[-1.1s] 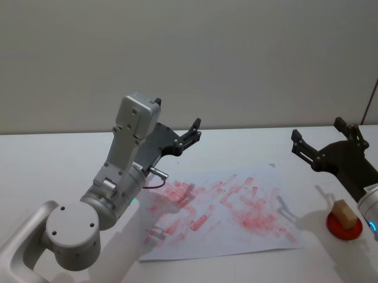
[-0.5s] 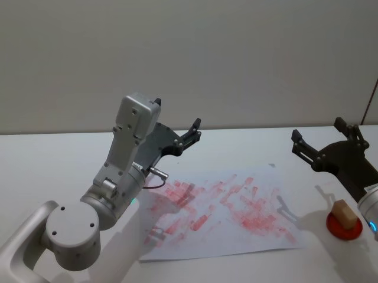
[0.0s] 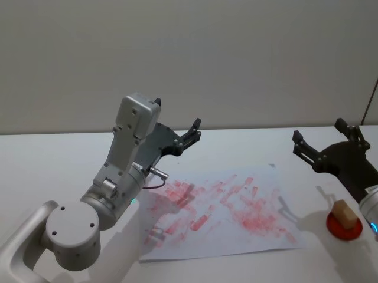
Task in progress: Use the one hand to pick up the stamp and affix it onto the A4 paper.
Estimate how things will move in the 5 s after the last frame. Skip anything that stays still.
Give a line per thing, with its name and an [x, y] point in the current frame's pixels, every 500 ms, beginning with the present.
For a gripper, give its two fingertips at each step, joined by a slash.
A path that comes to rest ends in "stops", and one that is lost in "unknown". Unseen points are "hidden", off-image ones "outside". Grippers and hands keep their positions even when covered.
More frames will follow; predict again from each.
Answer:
wooden block stamp: [344, 215] [344, 215] [344, 215] [344, 215] [344, 215] [344, 215] [344, 214] [332, 197] [312, 169] [296, 173] [282, 186]
robot's right gripper: [296, 136]/[336, 124] [333, 166]/[375, 155] [351, 198]/outside [343, 212]/outside [332, 218]/[370, 205] [329, 213]/[355, 203] [336, 210]/[345, 206] [336, 196]/[344, 192] [310, 163]/[318, 159] [274, 169]/[281, 164] [264, 194]/[270, 189]

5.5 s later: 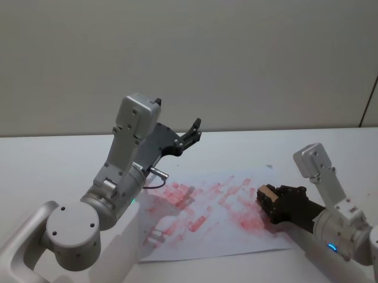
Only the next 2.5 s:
wooden block stamp: [268, 198] [275, 174] [297, 165] [342, 179] [355, 203] [347, 210]
robot's right gripper: [260, 198]/[267, 193] [260, 183]/[267, 179] [290, 147]/[299, 143] [333, 174]/[342, 172] [347, 199]/[356, 196] [339, 206]/[347, 203]

